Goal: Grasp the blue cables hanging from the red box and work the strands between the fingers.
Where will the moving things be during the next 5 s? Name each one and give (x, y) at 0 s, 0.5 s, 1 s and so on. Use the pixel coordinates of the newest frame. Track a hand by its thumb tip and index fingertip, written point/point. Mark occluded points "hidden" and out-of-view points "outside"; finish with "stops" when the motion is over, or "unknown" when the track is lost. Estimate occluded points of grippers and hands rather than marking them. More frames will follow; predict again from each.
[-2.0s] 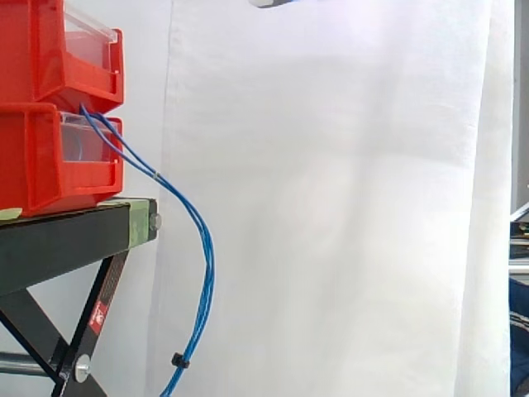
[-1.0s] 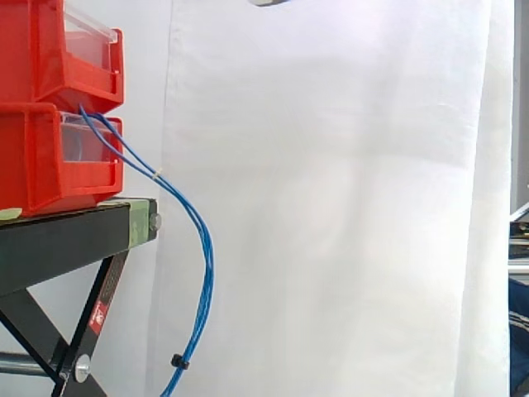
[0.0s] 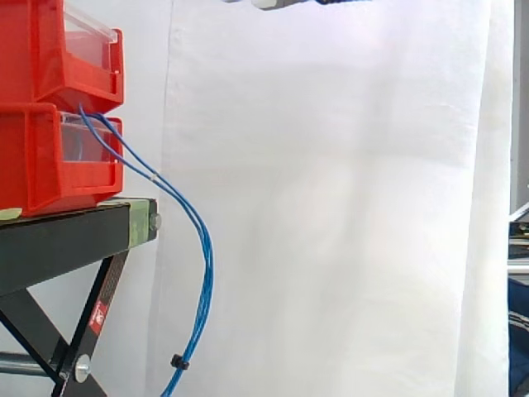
blue cable bundle: (192, 232) (192, 232) (192, 232) (192, 232) (192, 232) (189, 231) (182, 231) (175, 230) (162, 227) (150, 220) (152, 217)
five-fingered robot hand: outside outside outside (342, 15)/(252, 168) (324, 73)/(242, 202) (285, 119)/(202, 236) (236, 124)/(148, 232) (188, 128)/(94, 229) (149, 110)/(39, 215) (134, 61)/(4, 189) (130, 36)/(0, 185)

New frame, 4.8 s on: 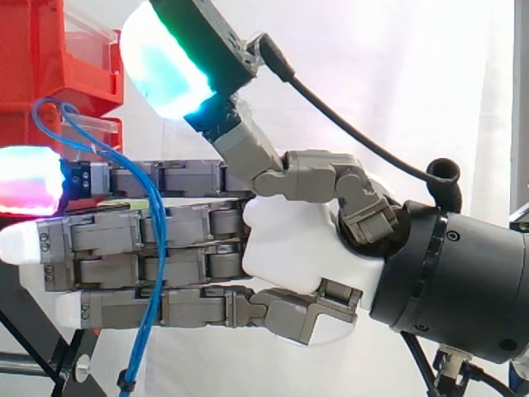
blue cable bundle: (145, 217) (161, 218) (187, 215) (198, 198) (202, 230) (206, 262) (211, 286) (217, 297) (220, 301) stops
five-fingered robot hand: (128, 37)/(0, 182) (132, 35)/(0, 189) (141, 40)/(0, 203) (149, 10)/(8, 170) (142, 77)/(38, 234) (136, 145)/(69, 299) (128, 200)/(90, 351) (122, 228)/(97, 376) (120, 236)/(99, 383) stops

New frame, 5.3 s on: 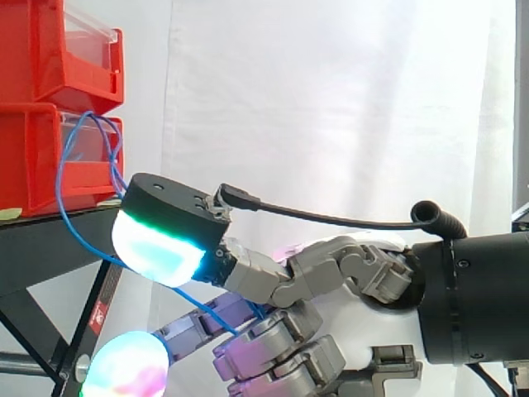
blue cable bundle: (220, 301) (220, 301) (220, 301) (220, 301) (207, 252) (245, 179) (248, 177) (260, 175) (262, 181) (260, 194) (243, 181)
five-fingered robot hand: (120, 235)/(99, 382) (120, 236)/(99, 383) (120, 234)/(99, 381) (120, 235)/(99, 382) (103, 164)/(89, 298) (169, 48)/(165, 149) (178, 62)/(188, 136) (191, 78)/(210, 139) (185, 105)/(212, 160) (173, 138)/(207, 189) (154, 118)/(190, 170)

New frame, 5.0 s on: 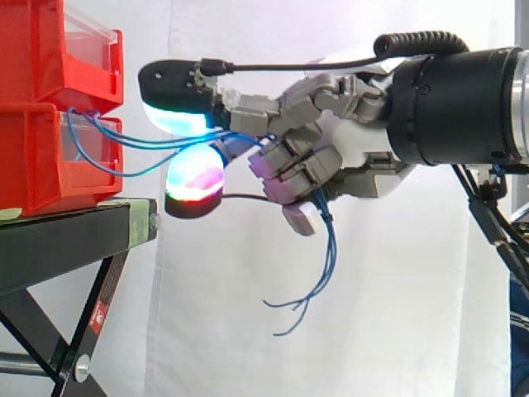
blue cable bundle: (243, 181) (237, 175) (240, 192) (236, 184) (231, 185) (230, 197) (230, 208) (232, 213) stops
five-fingered robot hand: (154, 118)/(190, 170) (148, 117)/(186, 164) (153, 149)/(190, 188) (152, 143)/(186, 176) (148, 141)/(179, 171) (146, 148)/(174, 180) (144, 155)/(170, 189) (147, 158)/(173, 193) stops

